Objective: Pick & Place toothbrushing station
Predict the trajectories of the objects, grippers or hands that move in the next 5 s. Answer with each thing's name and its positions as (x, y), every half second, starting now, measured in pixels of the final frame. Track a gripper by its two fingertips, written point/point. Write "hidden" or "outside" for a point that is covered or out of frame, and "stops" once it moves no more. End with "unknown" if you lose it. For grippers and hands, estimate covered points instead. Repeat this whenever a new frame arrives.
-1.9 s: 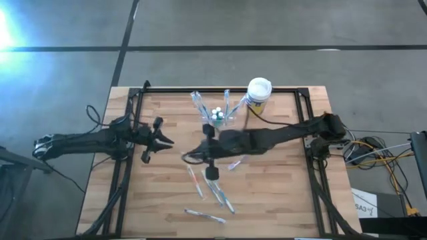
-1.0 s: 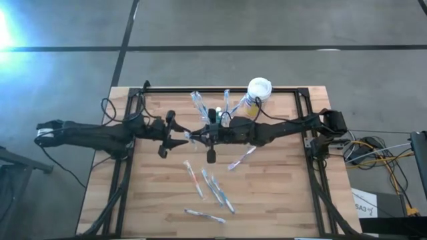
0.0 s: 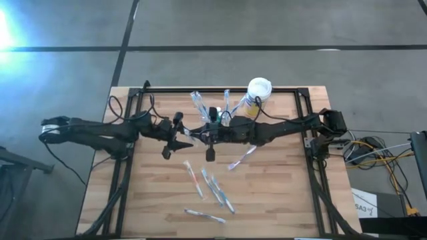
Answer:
wrapped blue toothbrush: (191, 140) (191, 141) (190, 127) (195, 115) (202, 106) (202, 103) (205, 103) stops
robot's left gripper: (195, 135)/(192, 144) (194, 138)/(194, 139) (193, 129)/(193, 130) (196, 111)/(196, 111) (207, 105)/(207, 106) (202, 101)/(203, 102) (204, 103)/(204, 103) (203, 101)/(206, 104) (199, 99)/(204, 105) (202, 97)/(207, 103) (207, 87)/(212, 95)
robot's right gripper: (188, 132)/(188, 132) (188, 133)/(188, 132) (200, 138)/(200, 131) (211, 160)/(211, 159) (247, 144)/(247, 144) (258, 142)/(258, 142) stops

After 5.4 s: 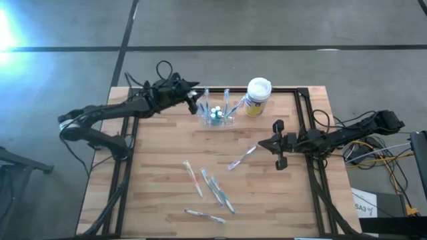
robot's left gripper: (199, 81)/(204, 90) (205, 89)/(205, 90) (211, 90)/(211, 90) (202, 87)/(202, 87) (190, 98)/(190, 98) (174, 129)/(174, 129) (174, 135)/(174, 136) stops
robot's right gripper: (258, 143)/(258, 143) (258, 143)/(258, 143) (258, 143)/(258, 143) (258, 143)/(258, 143) (258, 143)/(258, 143) (256, 145)/(256, 145) (253, 148)/(253, 147) (249, 157)/(249, 157) (240, 170)/(240, 168) (227, 190)/(228, 182) (222, 202)/(224, 195)

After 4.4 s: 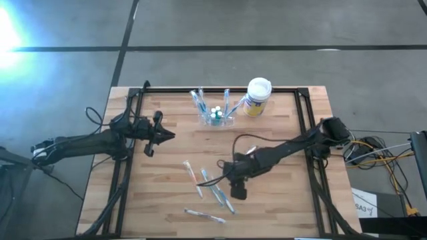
wrapped blue toothbrush: (223, 195) (223, 195) (223, 192) (222, 186) (220, 175) (213, 153) (211, 139) (210, 138) (209, 137) (208, 133) (211, 123)
robot's left gripper: (173, 134)/(173, 136) (174, 135)/(174, 137) (174, 135)/(174, 137) (174, 135)/(174, 137) (174, 138)/(174, 139) (181, 138)/(180, 142) (196, 129)/(194, 140) (205, 128)/(202, 139) (208, 130)/(205, 137) (207, 131)/(207, 132) (206, 117)/(206, 117)
robot's right gripper: (230, 185)/(230, 179) (224, 201)/(225, 194) (224, 199)/(226, 193) (227, 193)/(227, 192) (225, 175)/(225, 174) (212, 153)/(212, 152) (209, 139)/(209, 138) (208, 137)/(208, 136) (208, 135)/(208, 135) (208, 136)/(208, 134) (220, 141)/(221, 134)

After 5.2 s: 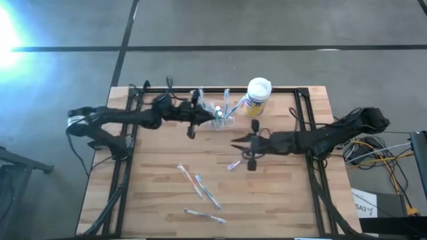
wrapped blue toothbrush: (215, 115) (228, 108) (228, 110) (229, 110) (230, 109) (233, 109) stops
robot's left gripper: (214, 114)/(214, 115) (233, 104)/(233, 105) (234, 104)/(234, 105) (234, 107)/(234, 108) (232, 104)/(233, 108) (228, 101)/(229, 109) (182, 107)/(181, 110) (158, 131)/(158, 131) (160, 134)/(160, 134) stops
robot's right gripper: (231, 144)/(231, 142) (252, 145)/(252, 145) (263, 142)/(263, 142) (260, 143)/(260, 143) (260, 143)/(260, 143) (260, 144)/(260, 144) (259, 144)/(259, 144) (256, 143)/(256, 143) (258, 138)/(258, 138) (233, 157)/(233, 157) (215, 186)/(216, 181)

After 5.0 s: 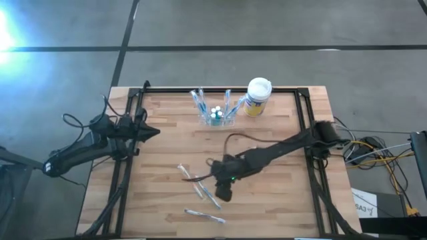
wrapped blue toothbrush: (207, 191) (207, 191) (208, 191) (208, 189) (207, 186) (211, 176) (221, 156) (218, 142) (207, 132) (204, 129) (204, 129)
robot's left gripper: (162, 132)/(162, 132) (163, 133)/(163, 133) (163, 133)/(163, 133) (163, 132)/(163, 133) (163, 133)/(163, 133) (163, 133)/(162, 133) (163, 133)/(163, 133) (171, 129)/(171, 131) (185, 119)/(185, 126) (201, 117)/(199, 125) (205, 122)/(202, 130)
robot's right gripper: (215, 186)/(216, 181) (208, 193)/(211, 183) (206, 193)/(209, 182) (209, 190)/(211, 181) (211, 185)/(211, 184) (207, 176)/(207, 176) (219, 155)/(219, 155) (216, 140)/(216, 140) (203, 131)/(203, 131) (203, 128)/(203, 127) (203, 126)/(203, 126)

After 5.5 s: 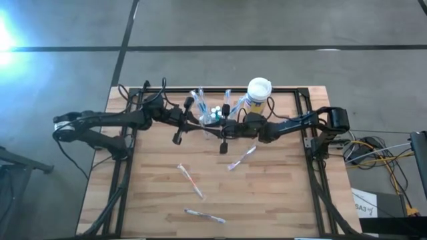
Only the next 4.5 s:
wrapped blue toothbrush: (204, 128) (202, 119) (201, 111) (200, 105) (201, 103) stops
robot's left gripper: (204, 126)/(204, 127) (201, 120)/(201, 121) (195, 101)/(196, 102) (200, 98)/(200, 99) (203, 101)/(204, 101) (204, 103)/(205, 104) (202, 101)/(206, 108) (181, 98)/(185, 107) (173, 116)/(173, 116) (172, 122)/(172, 122)
robot's right gripper: (203, 126)/(203, 125) (208, 127)/(208, 119) (235, 129)/(236, 123) (249, 130)/(249, 130) (246, 130)/(246, 130) (243, 131)/(243, 131) (243, 131)/(243, 131) (243, 131)/(243, 131) (243, 131)/(243, 131) (241, 134)/(241, 134)

